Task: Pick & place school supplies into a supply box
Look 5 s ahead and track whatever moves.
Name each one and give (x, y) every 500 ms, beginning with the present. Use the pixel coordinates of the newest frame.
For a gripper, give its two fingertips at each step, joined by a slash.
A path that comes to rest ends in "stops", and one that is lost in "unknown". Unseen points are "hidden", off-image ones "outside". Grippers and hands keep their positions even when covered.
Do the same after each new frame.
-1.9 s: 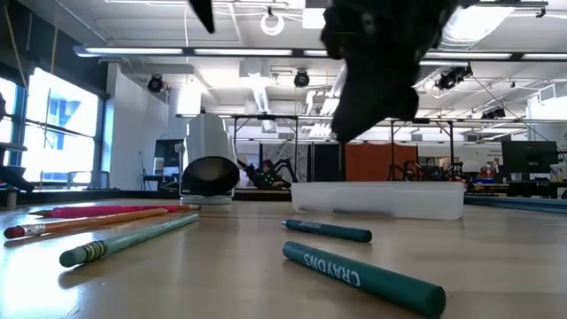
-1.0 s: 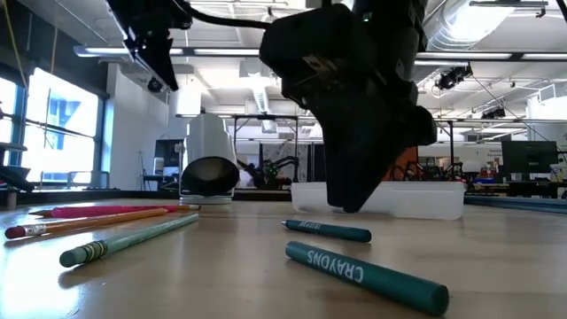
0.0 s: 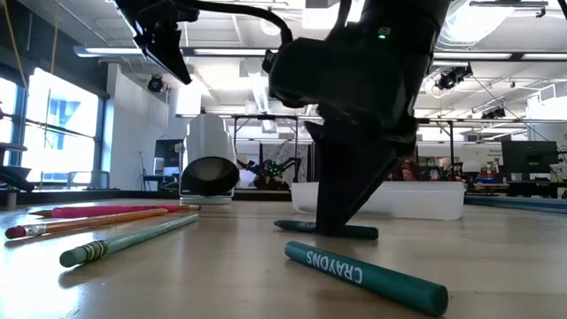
green crayon: (326, 229) (334, 211) (342, 193) (347, 184) (342, 205) (350, 212) stops
robot's right gripper: (329, 243)/(332, 241) (384, 154)/(384, 153) (360, 157)/(361, 157) (353, 186)/(354, 185) (335, 189)/(339, 186) (327, 137)/(330, 138) outside (425, 76)/(430, 98) (363, 209)/(373, 220) (273, 173)/(278, 182) (325, 169)/(295, 166)

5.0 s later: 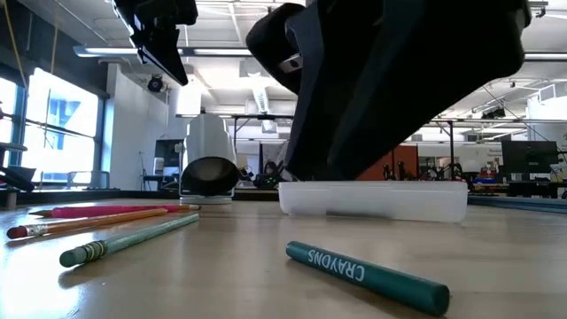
green crayon: (368, 276) (376, 274) (383, 272) (392, 271) (440, 258) (506, 243) (551, 237) (563, 237) (540, 234) (479, 225) (402, 212)
robot's left gripper: (185, 82)/(186, 81) (184, 83)/(185, 82) (182, 84)/(183, 83) (182, 84)/(183, 83) (182, 84)/(183, 83) (182, 84)/(183, 83) (183, 84)/(183, 83) (184, 84)/(184, 82) (184, 84)/(185, 82) (191, 79)/(192, 77) (183, 97)/(184, 96)
robot's right gripper: (325, 169)/(295, 166) (306, 260)/(276, 248) (343, 294)/(313, 279) (359, 297)/(330, 284) (377, 252)/(351, 240) (465, 161)/(450, 165) (547, 225)/(545, 219) (562, 271)/(558, 264) (529, 261)/(529, 259) (314, 125)/(315, 125) (336, 201)/(336, 201)

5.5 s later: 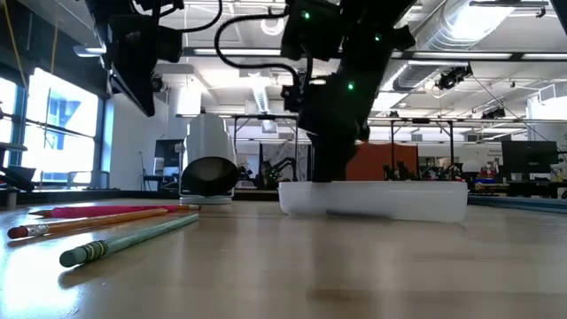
orange pencil: (115, 210) (115, 210) (115, 210) (115, 210) (134, 210) (153, 210) (174, 210) (195, 211) (202, 211) stops
pink marker: (120, 211) (120, 211) (120, 211) (120, 211) (127, 212) (135, 212) (139, 213) stops
robot's left gripper: (150, 115)/(151, 112) (118, 145)/(119, 143) (125, 180)/(125, 176) (123, 202)/(123, 201) (147, 215)/(147, 215) (183, 186)/(184, 185) (201, 208)/(202, 208) (216, 225)/(217, 227) (227, 230)/(229, 232) (235, 229)/(240, 235) (241, 240)/(249, 244)
robot's right gripper: (315, 189)/(319, 187) (294, 170)/(300, 169) (294, 170)/(300, 170) (291, 169)/(297, 169) (291, 169)/(297, 169) (287, 167)/(293, 167) stops

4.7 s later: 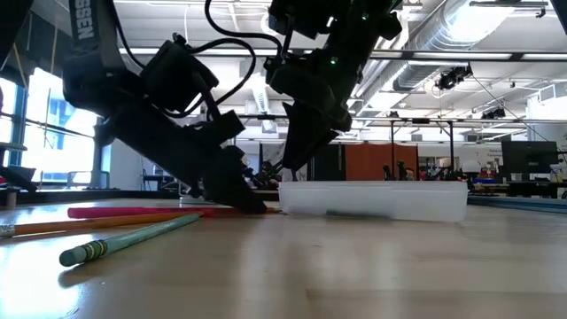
orange pencil: (203, 211) (202, 211) (192, 210) (183, 210) (184, 210) (186, 210) (186, 209) (177, 176) (234, 107) (312, 173) (328, 186)
robot's left gripper: (241, 236)/(249, 241) (242, 241)/(247, 244) (245, 226)/(246, 226) (239, 190)/(240, 190) (243, 214)/(250, 216) (253, 240)/(260, 242) (262, 229)/(263, 229) (267, 195)/(268, 195) (333, 111)/(333, 110) (411, 171)/(417, 170) (392, 159)/(398, 159)
robot's right gripper: (286, 166)/(292, 167) (286, 166)/(292, 167) (297, 168)/(303, 173) (332, 72)/(338, 78) (355, 24)/(358, 36) (355, 22)/(358, 34) (355, 22)/(358, 34) (356, 21)/(358, 33) (354, 20)/(356, 33) (351, 25)/(353, 36) (353, 25)/(355, 36)

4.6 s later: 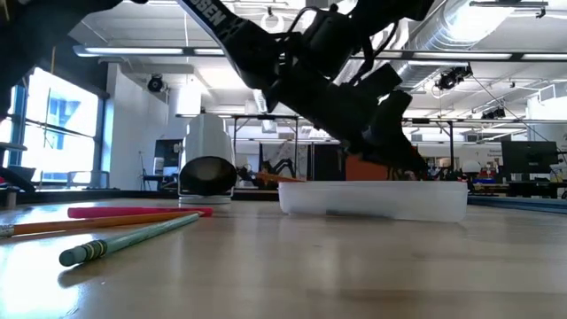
green crayon: (354, 213) (354, 213) (354, 213) (354, 213) (354, 213) (354, 213) (380, 213) (392, 214) stops
translucent plastic supply box: (373, 201) (373, 201) (373, 201) (373, 201) (373, 201) (373, 201) (398, 201) (408, 201) stops
orange pencil: (328, 186) (328, 186) (328, 186) (328, 186) (328, 186) (328, 186) (368, 195) hidden hidden hidden hidden
robot's left gripper: (417, 169)/(424, 168) (369, 158)/(372, 157) (203, 97)/(203, 97) (116, 99)/(116, 99) (102, 140)/(102, 140) (113, 137)/(113, 136) (113, 137)/(113, 136) (119, 135)/(119, 135) stops
robot's right gripper: (352, 26)/(354, 36) (352, 25)/(355, 36) (343, 48)/(349, 54) (309, 126)/(314, 125) (252, 146)/(257, 146) (250, 169)/(256, 166) (289, 192)/(292, 188) (293, 161)/(298, 158) (310, 168)/(315, 165) (329, 175)/(334, 172) (329, 176)/(334, 173)

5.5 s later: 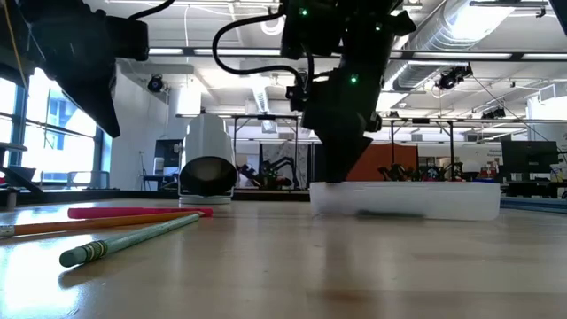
green pencil: (129, 239) (129, 239) (129, 239) (129, 239) (129, 239) (150, 240) (231, 239) (333, 236) (385, 233) (405, 231) (405, 231)
orange pencil with red eraser: (93, 223) (93, 223) (93, 223) (93, 223) (93, 223) (125, 226) (207, 229) (259, 228) (262, 228) (266, 228) (272, 228)
green pencil: hidden hidden hidden hidden hidden hidden (85, 224) (131, 222) (134, 222) (136, 222) (139, 222)
robot's left gripper: (115, 135)/(115, 134) (107, 134)/(106, 131) outside outside outside outside (85, 255)/(79, 257) (121, 243)/(117, 245) (124, 241)/(119, 244) (127, 240)/(120, 243) (131, 238)/(124, 241)
robot's right gripper: (330, 185)/(335, 182) (324, 165)/(330, 166) (265, 116)/(272, 121) (267, 118)/(273, 123) (267, 118)/(273, 123) (266, 117)/(272, 122) (266, 117)/(272, 122) (266, 118)/(272, 124) (218, 127)/(224, 133) (201, 203)/(208, 198) (202, 244)/(209, 238)

